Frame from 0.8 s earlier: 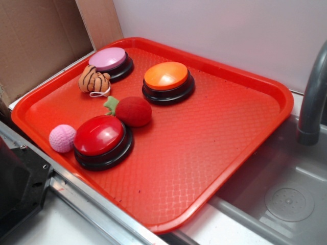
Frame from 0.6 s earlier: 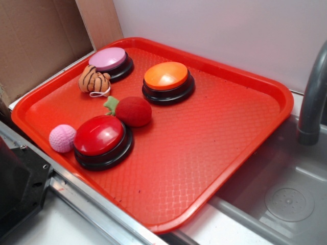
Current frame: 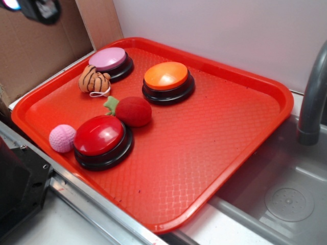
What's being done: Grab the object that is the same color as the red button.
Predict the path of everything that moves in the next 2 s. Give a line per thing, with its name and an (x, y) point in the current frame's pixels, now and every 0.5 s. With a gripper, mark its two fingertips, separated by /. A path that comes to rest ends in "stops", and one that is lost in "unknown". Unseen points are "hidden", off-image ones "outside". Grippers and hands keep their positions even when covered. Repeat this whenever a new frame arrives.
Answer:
red plush vegetable: (130, 111) (130, 111) (130, 111) (129, 109) (125, 102)
robot's right gripper: (24, 11)/(53, 20) (88, 58)/(117, 72) (117, 92)/(143, 109) (126, 108)/(150, 126) (119, 99)/(138, 111)

